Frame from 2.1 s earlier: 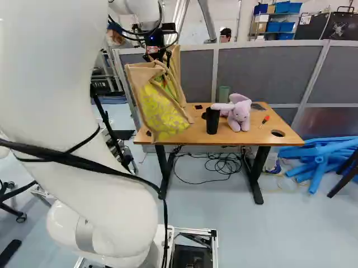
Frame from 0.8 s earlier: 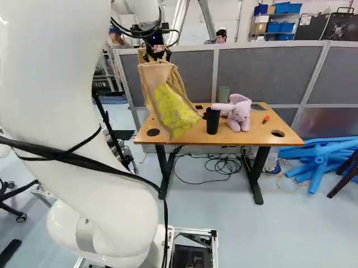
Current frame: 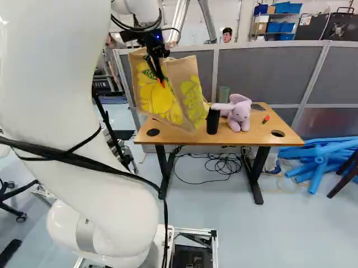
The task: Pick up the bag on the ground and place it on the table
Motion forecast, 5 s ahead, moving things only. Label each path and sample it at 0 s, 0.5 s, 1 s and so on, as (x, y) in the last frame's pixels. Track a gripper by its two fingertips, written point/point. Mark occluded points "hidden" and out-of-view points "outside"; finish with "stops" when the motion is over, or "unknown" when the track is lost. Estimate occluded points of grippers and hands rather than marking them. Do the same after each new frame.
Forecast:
burlap tote bag with yellow lemon print: (169, 92) (169, 89) (169, 87) (168, 85) (167, 85) (168, 84) (167, 91) (165, 98) (163, 106) (165, 107) (166, 109)
black gripper with orange fingertips: (164, 88)/(166, 86) (163, 88)/(165, 86) (163, 88)/(164, 86) (163, 88)/(164, 85) (162, 87)/(163, 84) (163, 86)/(164, 84) (162, 92)/(163, 90) (161, 99)/(162, 97) (159, 105)/(160, 103) (160, 107)/(161, 104) (161, 108)/(162, 106)

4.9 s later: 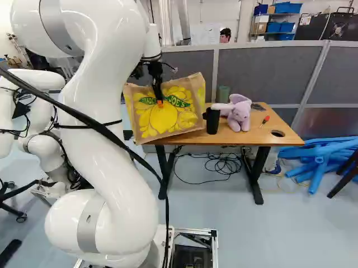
black gripper with orange fingertips: (161, 108)/(162, 106) (162, 110)/(163, 108) (163, 112)/(164, 110) (163, 114)/(164, 111) (161, 113)/(165, 106) (159, 110)/(166, 99) (158, 104)/(166, 93) (157, 98)/(165, 87) (156, 91)/(164, 79) (155, 86)/(163, 73) (154, 81)/(162, 67)

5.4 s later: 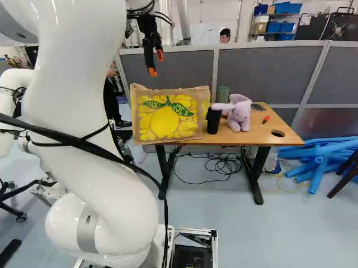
burlap tote bag with yellow lemon print: (169, 114) (170, 113) (170, 112) (171, 110) (172, 106) (174, 102) (176, 98) stops
black gripper with orange fingertips: (154, 76)/(161, 61) (154, 76)/(161, 61) (154, 76)/(161, 61) (154, 76)/(161, 61) (154, 76)/(161, 61) (154, 76)/(161, 61) (154, 76)/(161, 61) (154, 77)/(162, 62) (154, 79)/(163, 63) (154, 83)/(164, 66) (154, 89)/(168, 71)

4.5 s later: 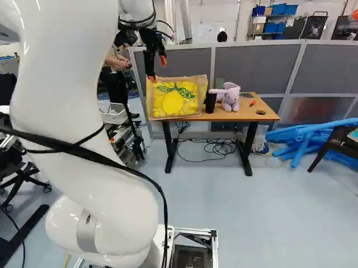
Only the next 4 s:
black gripper with orange fingertips: (154, 83)/(164, 66) (154, 89)/(168, 71) (154, 97)/(171, 78) (153, 106)/(175, 87) (153, 115)/(178, 98) (154, 121)/(180, 109) (155, 126)/(181, 118) (158, 130)/(182, 126) (159, 132)/(183, 130)

